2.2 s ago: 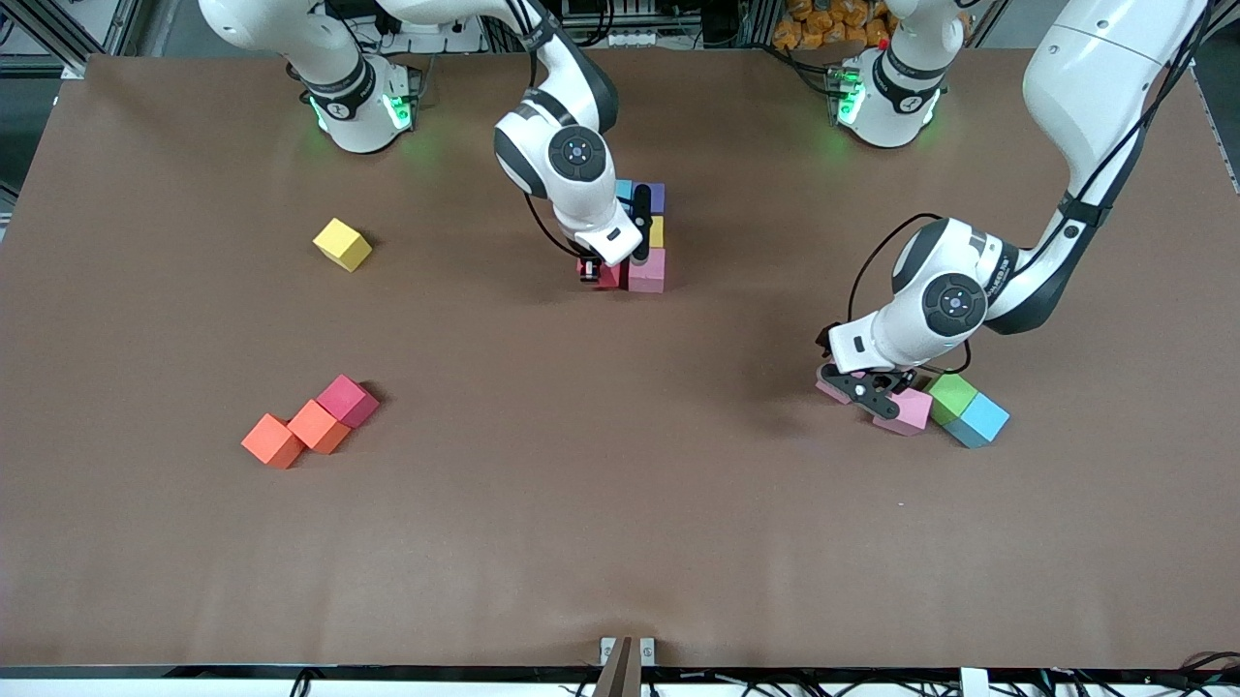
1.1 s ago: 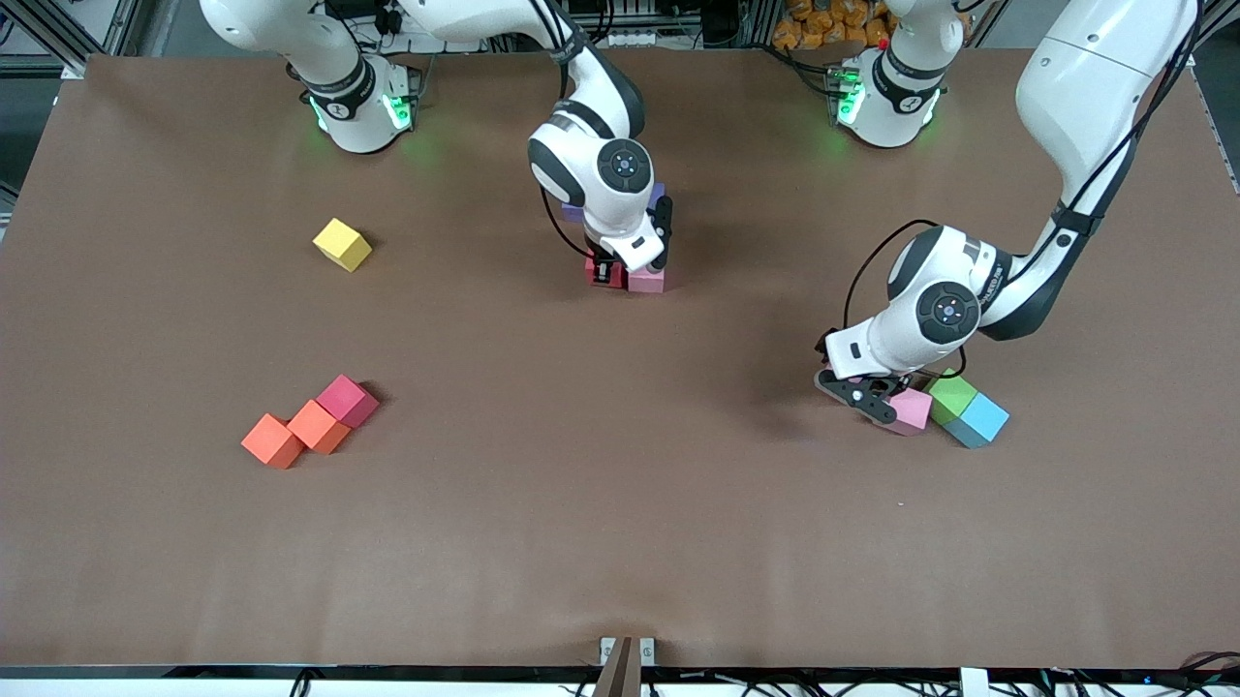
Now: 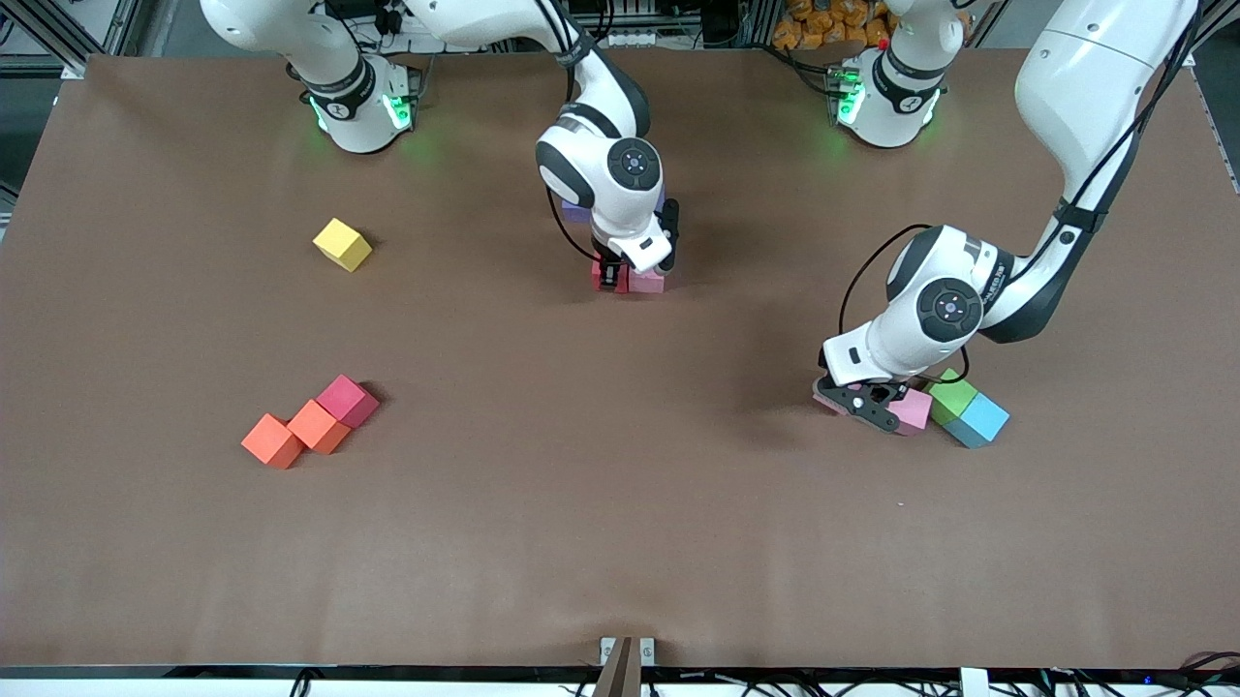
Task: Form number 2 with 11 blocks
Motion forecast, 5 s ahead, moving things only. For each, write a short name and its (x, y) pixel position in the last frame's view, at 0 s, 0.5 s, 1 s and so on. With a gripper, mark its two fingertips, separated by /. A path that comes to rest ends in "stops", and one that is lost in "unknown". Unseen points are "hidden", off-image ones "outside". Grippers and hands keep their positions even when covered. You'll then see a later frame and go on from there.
pink block: (839, 387) (839, 387) (820, 379) (753, 354) (675, 302) (608, 252) (574, 241) (562, 253) stops
robot's left gripper: (830, 377)/(858, 392) (831, 379)/(859, 394) (820, 372)/(849, 386) (755, 344)/(786, 356) (657, 285)/(688, 291) (598, 240)/(628, 234) (558, 236)/(579, 217) (553, 261)/(561, 235) (558, 267)/(561, 242) stops
robot's right gripper: (606, 282)/(609, 251) (607, 291)/(613, 246) (589, 285)/(598, 238) (459, 365)/(491, 319) (328, 413)/(376, 375) (311, 401)/(359, 372) (328, 396)/(374, 370) (321, 408)/(368, 381) (323, 411)/(369, 384) (337, 412)/(381, 384) (360, 405)/(403, 378)

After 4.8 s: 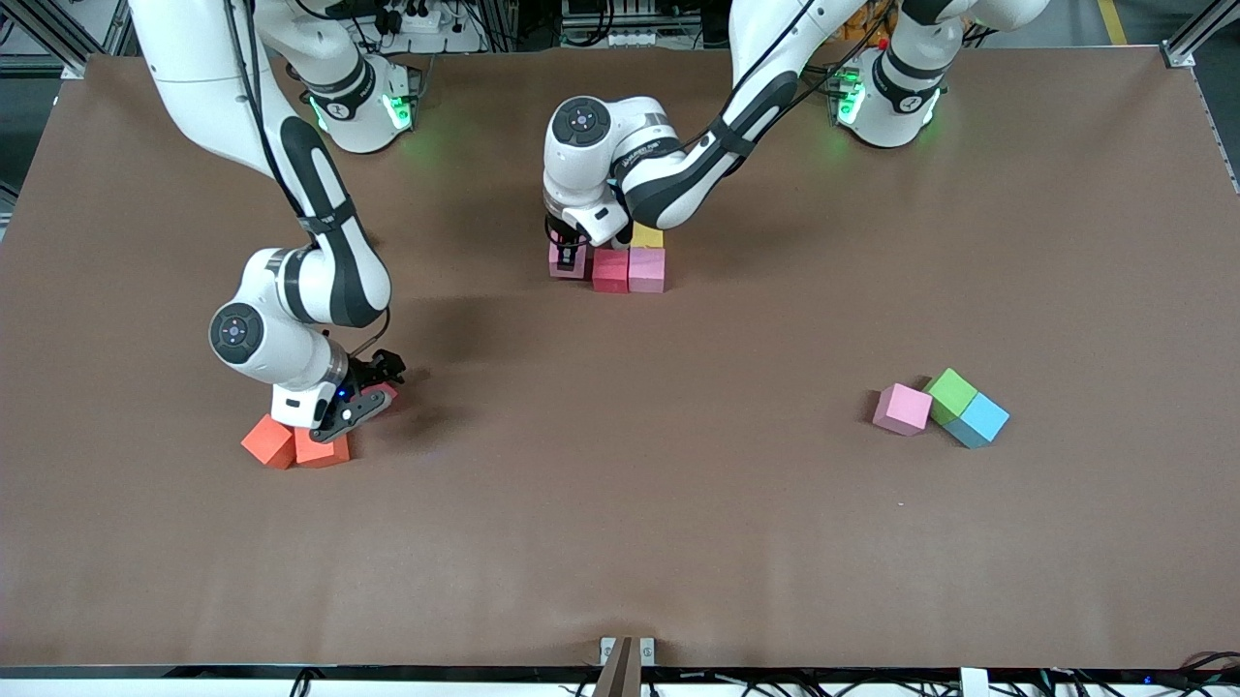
crimson block: (370, 395) (374, 394) (374, 394) (372, 395) (393, 388) (415, 381) (426, 372) (454, 361) (475, 355) (504, 344) (533, 332)
robot's left gripper: (564, 264)/(566, 239) (567, 269)/(568, 243) (568, 271)/(570, 246) (570, 273)/(572, 248) (572, 275)/(574, 250) (573, 278)/(575, 248) (574, 285)/(577, 241) (566, 283)/(571, 239) (563, 266)/(576, 223) (596, 277)/(618, 233) (669, 322)/(705, 280)
robot's right gripper: (354, 407)/(398, 380) (363, 410)/(402, 377) (361, 414)/(395, 377) (365, 409)/(389, 386) (369, 411)/(394, 390) (413, 402)/(442, 388) (414, 387)/(445, 381) (443, 371)/(477, 370) (453, 367)/(486, 367) (476, 359)/(509, 360) (530, 336)/(562, 339)

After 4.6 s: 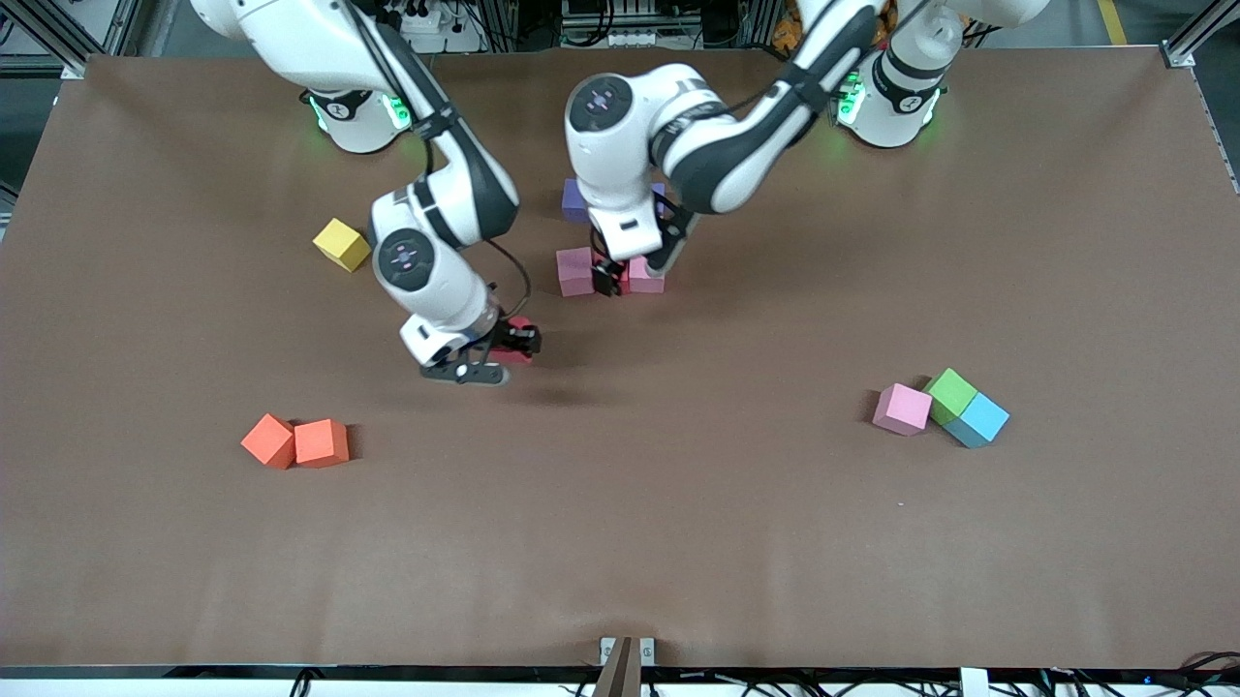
crimson block: (511, 341) (542, 328) (565, 316) (570, 304) stops
robot's left gripper: (614, 290)/(640, 246) (697, 335)/(737, 294) (785, 368)/(841, 341) (857, 381)/(922, 373) (876, 389)/(938, 402) (898, 393)/(954, 416) (896, 396)/(949, 418) (888, 395)/(940, 414) (889, 400)/(940, 418) (886, 401)/(937, 418) (888, 404)/(922, 415)
robot's right gripper: (494, 351)/(527, 353) (539, 332)/(571, 335) (554, 319)/(585, 320) (557, 313)/(587, 313) (555, 314)/(585, 315) (556, 314)/(587, 315) (548, 312)/(592, 315) (543, 314)/(590, 319) (529, 328)/(577, 335) (446, 378)/(496, 380) (335, 427)/(387, 411)

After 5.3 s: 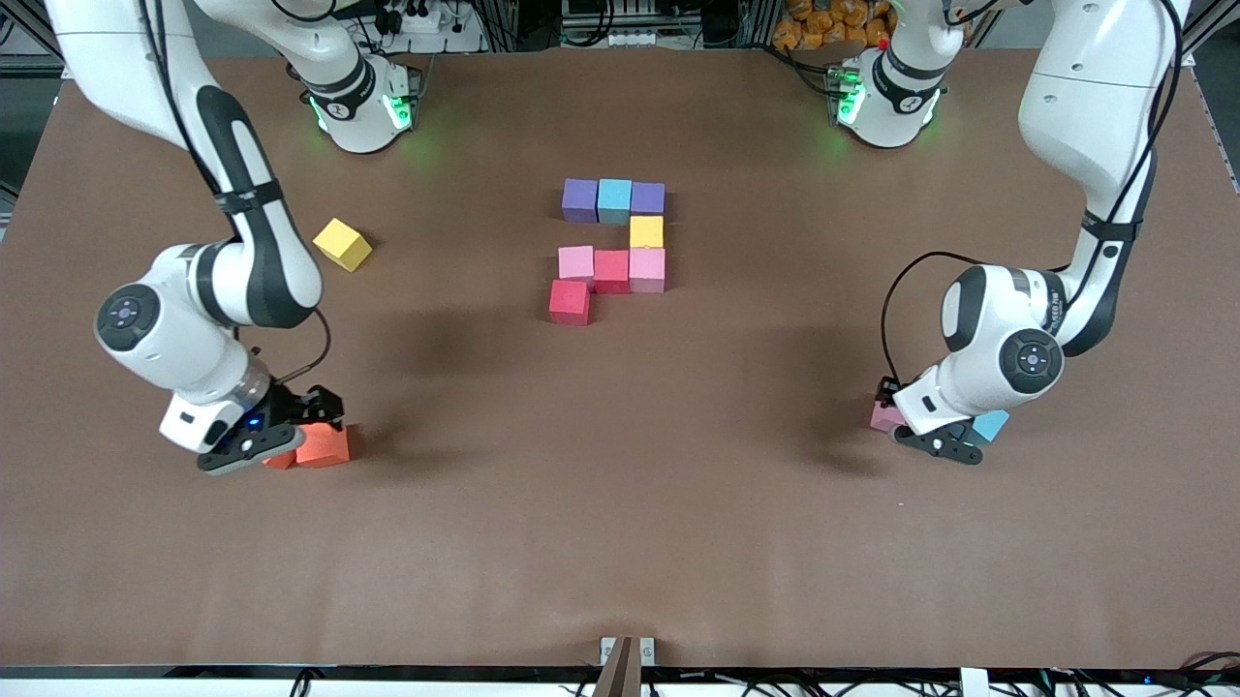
pink block: (895, 410) (814, 412) (718, 405) (623, 384) (585, 362) hidden hidden hidden hidden (570, 335) (570, 335)
orange block: (322, 443) (322, 443) (322, 443) (322, 444) (328, 447) (338, 444) (348, 435) (367, 430) (376, 428) (387, 424) (423, 415)
robot's left gripper: (886, 405)/(918, 415) (825, 410)/(858, 418) (697, 392)/(730, 397) (605, 376)/(638, 379) (564, 345)/(597, 348) (556, 334)/(588, 337) (557, 327)/(588, 330) (560, 328)/(591, 331) (553, 327)/(602, 331) (539, 320)/(589, 326) (576, 333)/(634, 335)
robot's right gripper: (284, 447)/(339, 427) (277, 450)/(329, 435) (288, 454)/(338, 443) (298, 454)/(341, 446) (311, 458)/(340, 452) (326, 448)/(354, 444) (333, 444)/(360, 442) (353, 435)/(381, 436) (360, 432)/(389, 434) (371, 430)/(399, 432) (410, 421)/(440, 419)

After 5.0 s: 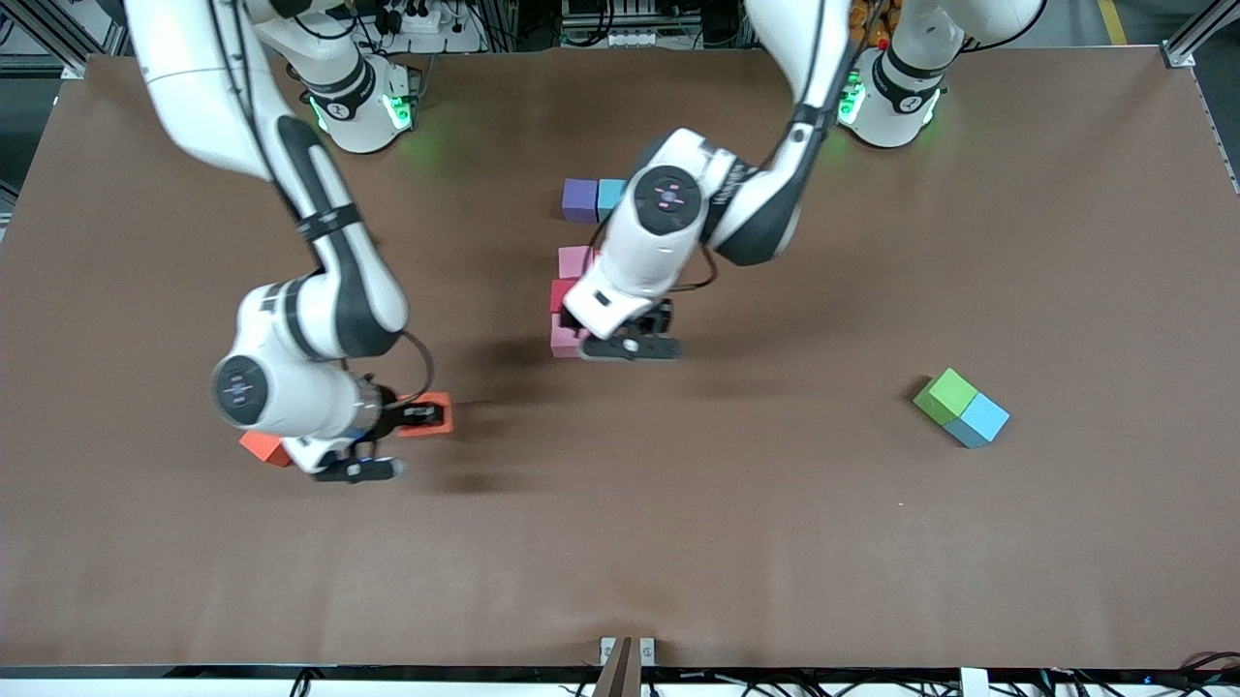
orange block: (424, 414) (536, 363) (576, 346) (612, 331) stops
green block: (945, 397) (945, 397) (945, 397) (945, 397) (945, 397) (945, 397) (945, 397) (945, 397) (945, 397) (940, 397) (915, 398)
robot's left gripper: (580, 334)/(638, 336) (711, 370)/(772, 366) (851, 372)/(906, 359) (965, 374)/(1016, 350) (997, 394)/(1041, 362) (970, 412)/(1009, 376) (958, 408)/(993, 372) (952, 409)/(984, 372) (944, 414)/(975, 377) (935, 411)/(963, 380) (922, 408)/(944, 390)
robot's right gripper: (414, 420)/(444, 418) (524, 370)/(554, 356) (608, 325)/(625, 298) (620, 341)/(625, 312) (617, 352)/(620, 324) (611, 353)/(614, 325) (612, 353)/(615, 325) (610, 355)/(614, 317) (607, 355)/(612, 309) (601, 349)/(607, 301) (528, 379)/(544, 327)

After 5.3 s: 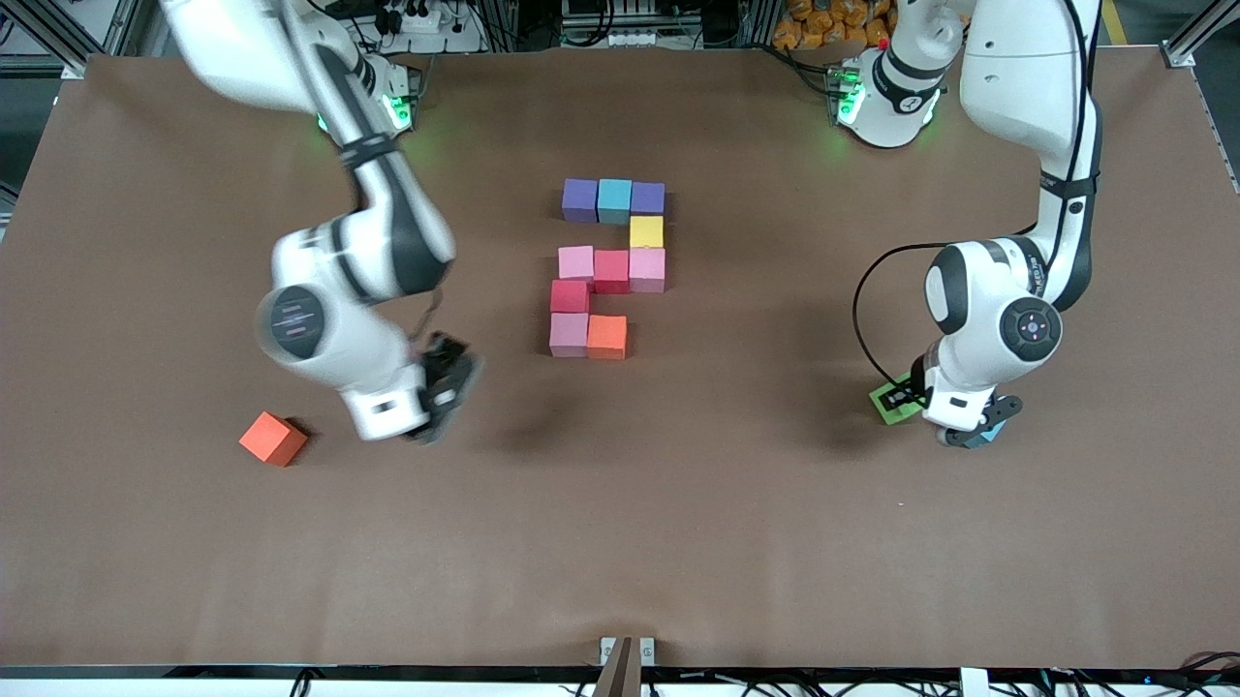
green block: (899, 399) (860, 381) hidden (764, 389) (720, 383) (700, 377) (680, 371) (670, 363) (662, 355) (656, 351) (651, 348)
robot's left gripper: (890, 404)/(915, 390) (845, 382)/(875, 374) (802, 375)/(836, 380) (753, 374)/(779, 394) (716, 361)/(730, 389) (696, 358)/(701, 387) (678, 354)/(679, 382) (668, 345)/(667, 372) (663, 340)/(660, 366) (658, 338)/(656, 364) (654, 333)/(651, 359)
robot's right gripper: (436, 420)/(466, 369) (267, 432)/(316, 395) (141, 388)/(204, 367) (93, 323)/(159, 320) (107, 310)/(180, 306) (124, 306)/(198, 301) stops

